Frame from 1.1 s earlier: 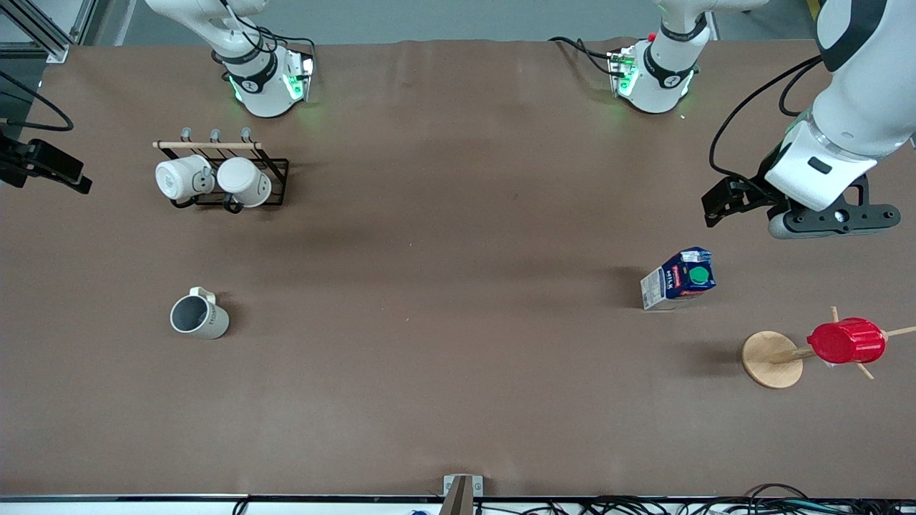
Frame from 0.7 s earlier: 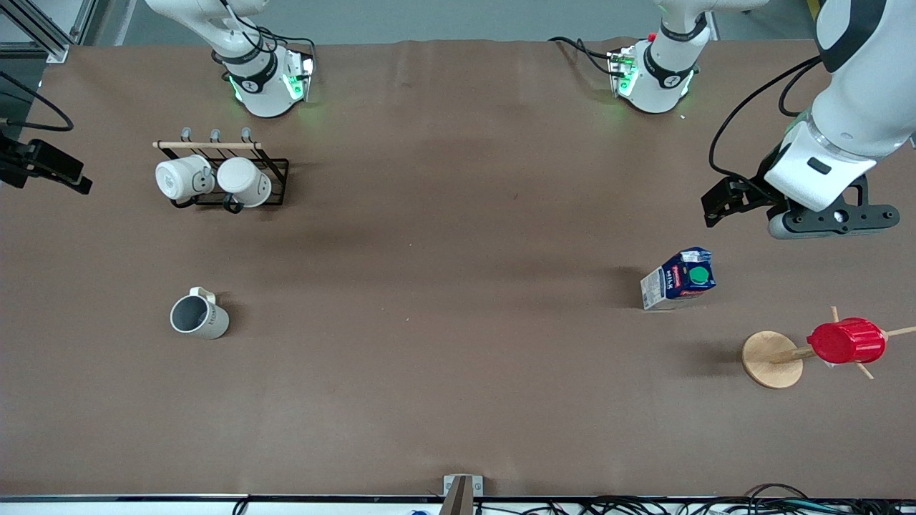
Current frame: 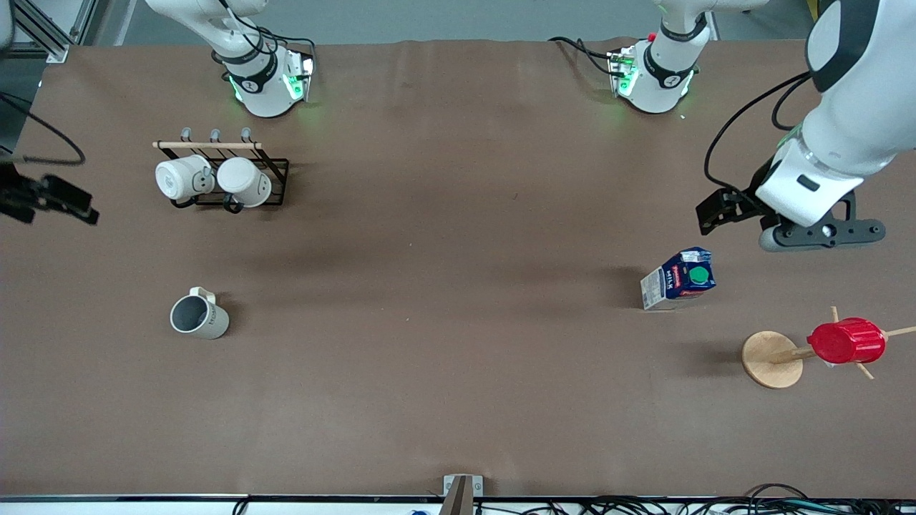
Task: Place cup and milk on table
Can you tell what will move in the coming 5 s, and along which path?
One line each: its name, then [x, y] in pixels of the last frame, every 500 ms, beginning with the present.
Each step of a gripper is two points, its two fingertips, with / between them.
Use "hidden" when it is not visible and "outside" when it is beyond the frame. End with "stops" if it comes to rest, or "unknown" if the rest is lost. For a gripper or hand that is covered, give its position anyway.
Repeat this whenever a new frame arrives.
grey mug: [199, 313] [199, 313] [199, 313] [199, 313] [199, 313] [212, 311] [296, 301] [408, 284] [449, 282] [457, 277] [458, 276]
blue and white milk carton: [677, 279] [677, 279] [677, 279] [677, 279] [677, 279] [677, 279] [680, 281] [685, 293] [678, 309] [627, 303] [578, 296]
robot's left gripper: [703, 232]/[759, 228] [685, 280]/[735, 277] [668, 295]/[713, 293] [683, 292]/[728, 289] [678, 287]/[721, 284] [671, 280]/[713, 276] [683, 280]/[705, 279] [693, 289]/[712, 288] [689, 303]/[709, 303] [636, 296]/[655, 297] [584, 290]/[603, 290]
robot's right gripper: [35, 218]/[94, 220] [91, 291]/[140, 288] [142, 310]/[184, 306] [152, 319]/[193, 314] [173, 321]/[186, 319] [182, 316]/[184, 316] [274, 303]/[276, 303] [389, 282]/[391, 282] [430, 280]/[432, 280] [438, 273]/[440, 273] [428, 272]/[449, 277]

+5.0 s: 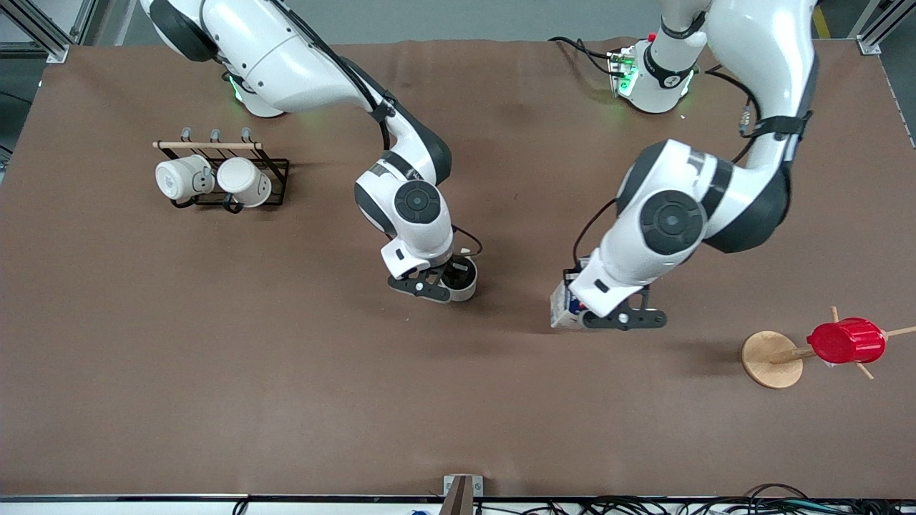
blue and white milk carton: [577, 296] [544, 289] [523, 281] [514, 278] hidden hidden hidden [504, 267] stops
robot's left gripper: [582, 290]/[601, 289] [549, 282]/[566, 281] [522, 273]/[539, 270] [516, 272]/[532, 270] [504, 264]/[521, 263] [501, 262]/[522, 262] [491, 265]/[534, 263] [549, 270]/[599, 262] [641, 245]/[694, 237] [720, 227]/[775, 221] [745, 211]/[803, 209]
robot's right gripper: [428, 272]/[450, 277] [324, 273]/[367, 291] [143, 230]/[198, 244] [45, 187]/[110, 191] [52, 198]/[115, 200] [50, 198]/[114, 200] [49, 198]/[113, 200] stops

